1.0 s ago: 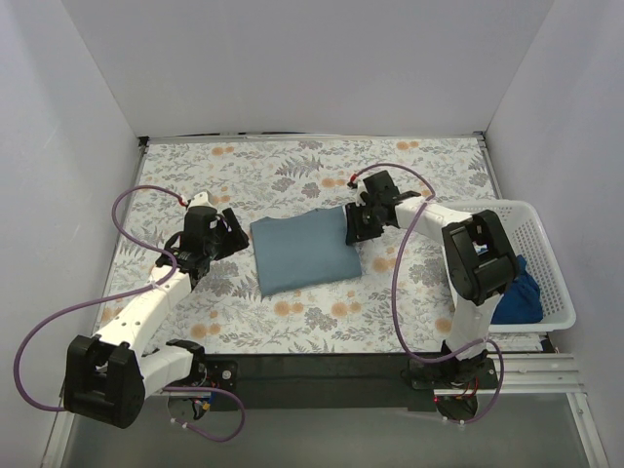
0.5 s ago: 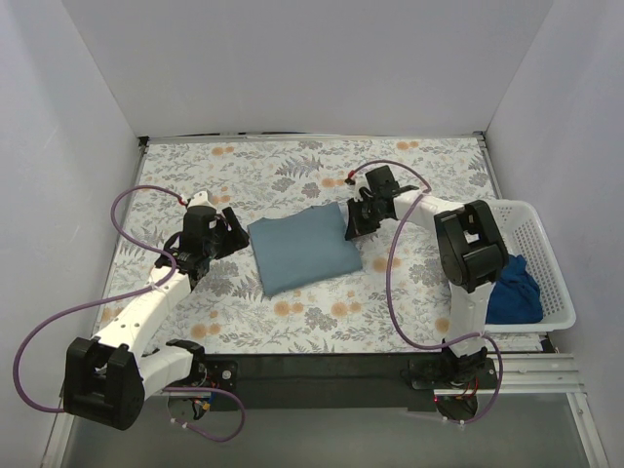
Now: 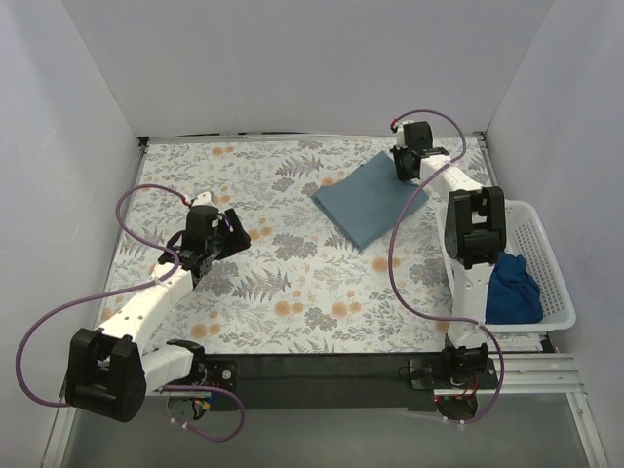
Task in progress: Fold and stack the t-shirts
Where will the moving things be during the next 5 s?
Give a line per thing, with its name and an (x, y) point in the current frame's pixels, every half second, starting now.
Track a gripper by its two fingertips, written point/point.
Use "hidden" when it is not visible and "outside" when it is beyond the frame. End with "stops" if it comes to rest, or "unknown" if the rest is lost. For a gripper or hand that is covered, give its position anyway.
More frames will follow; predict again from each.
folded grey-blue t-shirt: (371, 200) (374, 196) (378, 194) (386, 189) (407, 175) (424, 165) (396, 180) (428, 174) (450, 172) stops
robot's right gripper: (402, 176)/(403, 176) (373, 176)/(385, 171) (341, 216)/(351, 209) (353, 217)/(353, 217) (380, 193)/(380, 193) (398, 185)/(398, 185) (358, 193)/(358, 193) (391, 184)/(391, 184) (415, 183)/(415, 183) (417, 178)/(417, 178) (404, 169)/(413, 169)

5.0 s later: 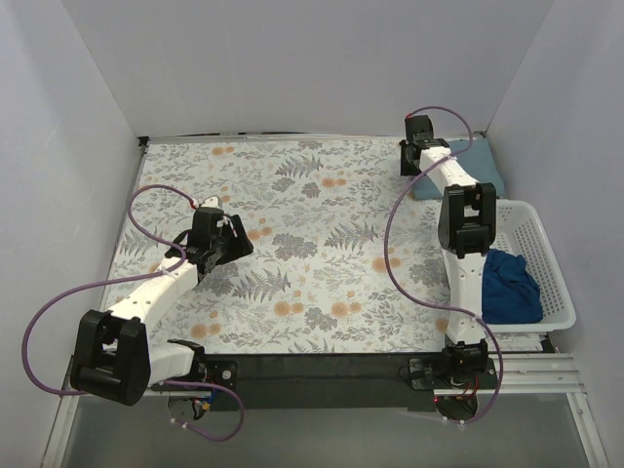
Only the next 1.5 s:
robot's left gripper: (232, 253)/(252, 245) (224, 241)/(245, 233) (175, 217)/(197, 204) (169, 231)/(191, 216)
robot's right gripper: (407, 174)/(414, 174) (413, 138)/(435, 138) (449, 206)/(490, 203) (444, 218)/(482, 216)

